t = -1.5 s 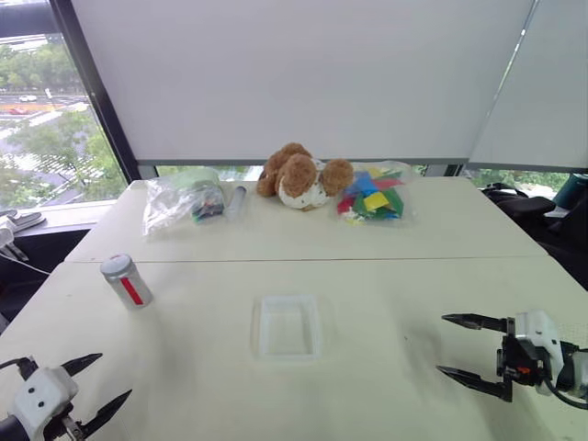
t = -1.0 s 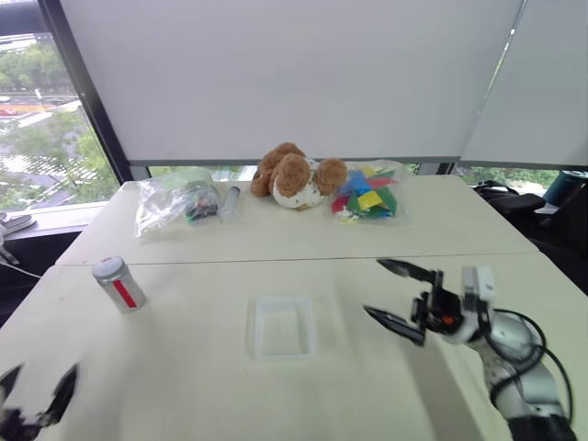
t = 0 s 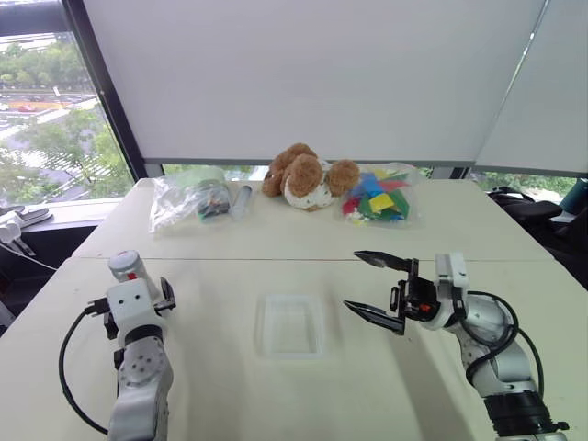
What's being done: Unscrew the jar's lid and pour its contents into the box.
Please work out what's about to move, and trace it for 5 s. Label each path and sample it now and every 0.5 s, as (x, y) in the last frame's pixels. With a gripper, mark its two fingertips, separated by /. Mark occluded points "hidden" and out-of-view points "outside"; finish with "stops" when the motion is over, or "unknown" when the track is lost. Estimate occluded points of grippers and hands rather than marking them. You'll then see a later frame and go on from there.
silver jar with red stripe: (135, 279) (135, 279) (135, 279) (203, 282) (260, 299) (274, 300) (283, 310) (294, 320) (274, 295) (281, 298) (282, 299)
silver lid with red mark: (124, 262) (124, 262) (125, 262) (196, 258) (257, 272) (272, 274) (282, 282) (293, 292) (272, 270) (279, 272) (280, 274)
left gripper: (116, 283)/(162, 277) (116, 278)/(155, 272) (117, 273)/(148, 267) (202, 268)/(220, 281) (264, 279)/(278, 305) (279, 280)/(293, 309) (288, 290)/(301, 321) (300, 296)/(311, 336) (278, 276)/(294, 302) (287, 279)/(300, 306) (288, 280)/(302, 307)
right gripper: (353, 253)/(343, 301) (354, 251)/(343, 298) (355, 250)/(343, 295) (325, 236)/(316, 280) (268, 243)/(258, 286) (253, 251)/(243, 291) (256, 266)/(258, 300) (269, 279)/(290, 332) (285, 248)/(288, 295) (261, 232)/(256, 277) (256, 247)/(250, 291)

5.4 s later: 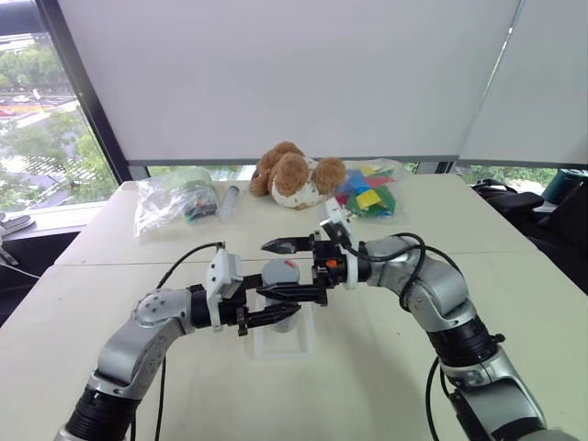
right gripper: (261, 247)/(255, 290) (295, 255)/(291, 291) (273, 249)/(267, 289) (251, 244)/(243, 288) (269, 249)/(264, 289) (286, 254)/(283, 290) (263, 255)/(260, 297) (253, 245)/(245, 289) (260, 245)/(255, 287) (280, 250)/(280, 289) (272, 254)/(271, 295)

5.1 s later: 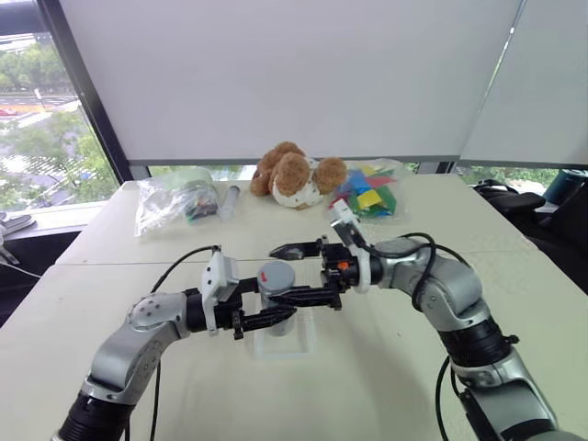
silver jar with red stripe: (277, 300) (278, 301) (270, 293) (254, 278) (247, 266) (244, 259) (267, 265) (223, 279) (163, 291) (103, 302) (107, 315)
silver lid with red mark: (276, 276) (277, 271) (327, 264) (406, 275) (422, 304) (429, 308) (425, 305) hidden hidden hidden hidden
left gripper: (283, 282)/(298, 310) (285, 282)/(299, 310) (275, 276)/(290, 302) (257, 263)/(272, 284) (248, 253)/(265, 271) (257, 240)/(254, 262) (280, 260)/(286, 262) (226, 275)/(242, 276) (155, 285)/(182, 283) (84, 295)/(122, 289) (88, 312)/(126, 306)
right gripper: (268, 255)/(267, 297) (261, 251)/(261, 287) (313, 251)/(311, 273) (403, 258)/(390, 275) (434, 276)/(413, 297) (384, 277)/(377, 323) (374, 281)/(365, 325) (365, 275)/(355, 321) (356, 270)/(347, 317) (346, 264)/(339, 314) (342, 270)/(337, 321)

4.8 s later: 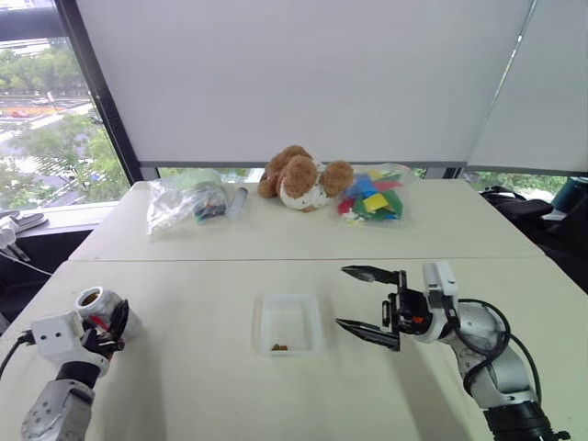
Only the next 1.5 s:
left gripper: (91, 306)/(126, 300) (84, 321)/(127, 315) (75, 326)/(120, 325) (78, 339)/(122, 344)
right gripper: (341, 268)/(335, 320) (343, 273)/(339, 324) (359, 277)/(355, 326) (363, 278)/(359, 327)

